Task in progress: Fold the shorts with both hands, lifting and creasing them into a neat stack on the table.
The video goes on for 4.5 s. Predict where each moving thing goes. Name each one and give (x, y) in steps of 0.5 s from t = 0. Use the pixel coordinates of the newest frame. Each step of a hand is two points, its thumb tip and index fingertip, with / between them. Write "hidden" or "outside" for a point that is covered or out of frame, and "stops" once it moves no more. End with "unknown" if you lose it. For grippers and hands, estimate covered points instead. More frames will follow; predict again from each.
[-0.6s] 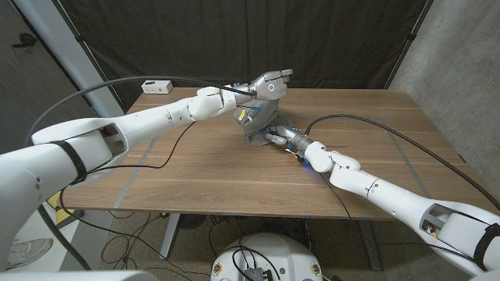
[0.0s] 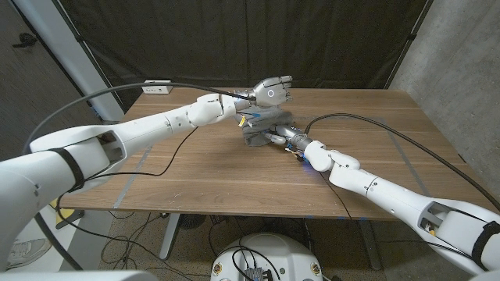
left robot hand: (287, 101)/(291, 97) (284, 98)/(292, 89) (280, 95)/(290, 83) (275, 94)/(283, 81) (270, 92)/(277, 78) (260, 89)/(266, 74) (248, 85)/(248, 67) (235, 83)/(229, 63) (226, 85)/(215, 66) (221, 87)/(208, 73)
right robot hand: (265, 134)/(264, 129) (265, 135)/(265, 129) (267, 134)/(267, 128) (271, 133)/(272, 126) (276, 131)/(277, 124) (287, 123)/(287, 117) (294, 116)/(294, 110) (295, 110)/(295, 104) (298, 106)/(298, 99) (302, 104)/(301, 96)

